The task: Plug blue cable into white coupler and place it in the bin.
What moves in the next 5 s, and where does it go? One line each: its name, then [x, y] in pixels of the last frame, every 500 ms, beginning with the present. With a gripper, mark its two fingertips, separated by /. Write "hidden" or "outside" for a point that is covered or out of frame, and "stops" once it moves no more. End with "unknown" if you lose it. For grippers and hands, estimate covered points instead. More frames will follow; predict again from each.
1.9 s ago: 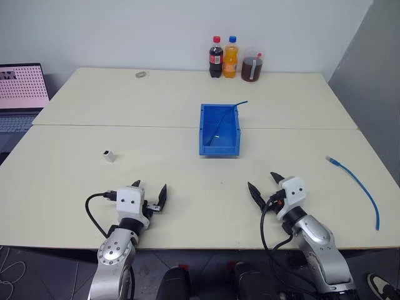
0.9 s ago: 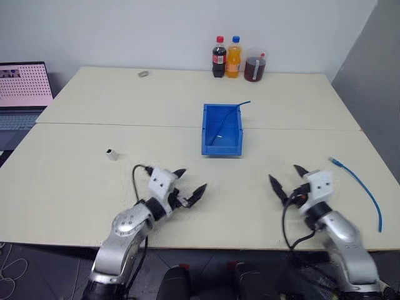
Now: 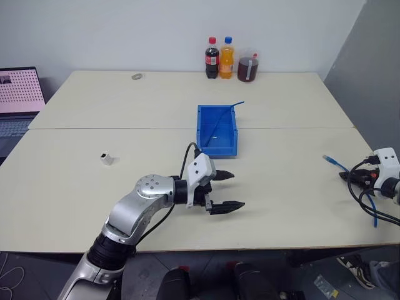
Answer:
blue network cable: [358, 183] [347, 186] [261, 187] [254, 187] [248, 186] [249, 182] [257, 174] [264, 166] [272, 159] [275, 157] [277, 156]
white coupler: [106, 159] [104, 161] [107, 157] [111, 155] [115, 153] [117, 153] [116, 153] stops
left gripper: [235, 176]/[245, 204] [225, 188]/[233, 217] [172, 193]/[182, 213] [178, 185]/[188, 206] [184, 177]/[193, 199] [191, 174]/[198, 191] [201, 174]/[206, 185] [211, 173]/[213, 179] [216, 170]/[217, 174] stops
right gripper: [339, 174]/[349, 171] [329, 176]/[333, 173] [239, 184]/[241, 182] [232, 195]/[235, 184] [225, 205]/[229, 186] [222, 204]/[227, 183] [221, 197]/[229, 179] [220, 190]/[230, 175] [219, 180]/[228, 168] [214, 168]/[220, 160] [217, 168]/[220, 163]

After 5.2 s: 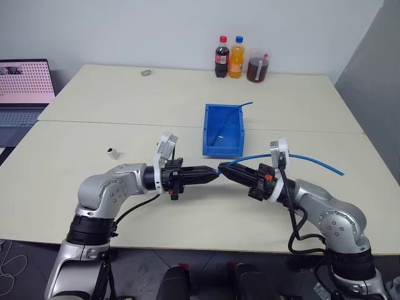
blue network cable: [278, 156] [274, 157] [280, 153] [281, 150] [283, 148] [283, 148] [283, 148] [285, 149] [289, 153] [281, 162] [260, 165]
white coupler: [113, 154] [111, 154] [114, 153] [119, 151] hidden hidden hidden hidden hidden [201, 191] [205, 195]
left gripper: [218, 171]/[219, 175] [206, 168]/[213, 181] [153, 160]/[174, 166] [116, 166]/[143, 158] [107, 165]/[135, 150] [104, 160]/[128, 148] [110, 157]/[124, 149] [127, 158]/[135, 156] [164, 167]/[169, 172] [203, 188]/[206, 200] [207, 193]/[208, 206]
right gripper: [218, 167]/[220, 164] [216, 169]/[218, 166] [224, 164]/[226, 161] [227, 161]/[229, 158] [229, 159]/[231, 156] [229, 159]/[232, 156] [229, 159]/[232, 156] [229, 160]/[232, 157] [231, 163]/[233, 160] [225, 177]/[227, 173] [210, 187]/[211, 182]

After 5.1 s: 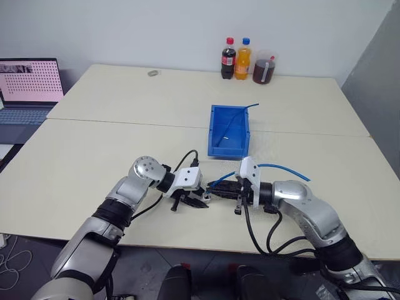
blue network cable: [256, 166] [253, 169] [252, 170] [250, 171] [247, 170] [252, 167] [256, 166] [252, 171] stops
right gripper: [207, 189]/[208, 184] [205, 192]/[207, 186] [206, 193]/[208, 187] [205, 193]/[207, 187] [203, 193]/[205, 187] [205, 189]/[207, 184] [208, 187]/[209, 182] [208, 191]/[210, 186] [207, 194]/[209, 189] [206, 195]/[207, 190] [205, 197]/[206, 191]

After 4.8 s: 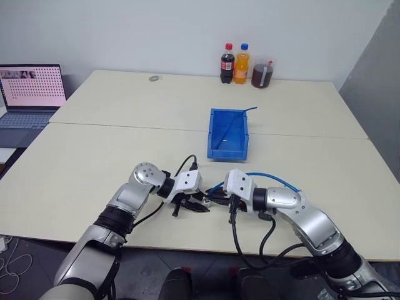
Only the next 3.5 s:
blue network cable: [250, 174] [249, 170] [247, 167] [244, 166] [247, 167] [283, 117] [275, 107] [272, 99]
white coupler: [207, 202] [207, 202] [206, 202] [206, 202] [205, 203] [223, 146] [224, 136] [226, 131]
left gripper: [209, 199]/[210, 211] [209, 199]/[210, 211] [209, 199]/[209, 212] [208, 199]/[209, 212] [207, 197]/[208, 221] [191, 160]/[200, 185] [185, 153]/[194, 177] [177, 147]/[189, 168]
right gripper: [205, 197]/[206, 191] [205, 198]/[206, 192] [204, 199]/[206, 193] [203, 200]/[204, 194] [206, 199]/[206, 193] [227, 137]/[230, 133] [248, 133]/[255, 122] [263, 142]/[274, 124]

